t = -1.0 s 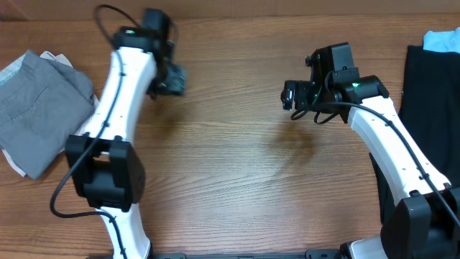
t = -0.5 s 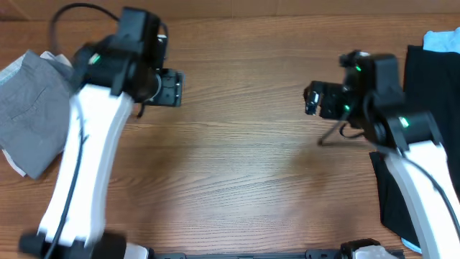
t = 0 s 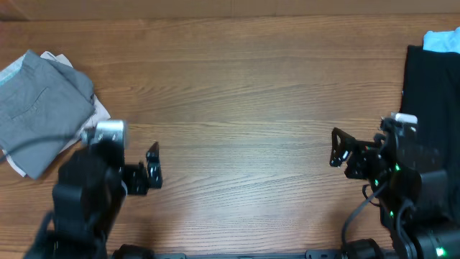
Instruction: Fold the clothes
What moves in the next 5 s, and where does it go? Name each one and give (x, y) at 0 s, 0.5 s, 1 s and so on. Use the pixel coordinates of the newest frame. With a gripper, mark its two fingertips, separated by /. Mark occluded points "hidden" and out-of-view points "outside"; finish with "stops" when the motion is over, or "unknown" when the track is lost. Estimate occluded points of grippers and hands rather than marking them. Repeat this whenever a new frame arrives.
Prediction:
robot's left gripper: (110, 143)/(157, 143) (109, 173)/(155, 174) (109, 175)/(155, 176) (109, 175)/(154, 176) (109, 176)/(154, 176) (109, 175)/(154, 176) (109, 175)/(154, 176) (92, 176)/(138, 168) (111, 154)/(151, 150) (126, 152)/(164, 153) (126, 152)/(164, 153)
robot's right gripper: (333, 131)/(374, 136) (336, 137)/(378, 143) (337, 138)/(379, 142) (338, 145)/(381, 142) (327, 145)/(368, 137) (320, 150)/(360, 143) stops

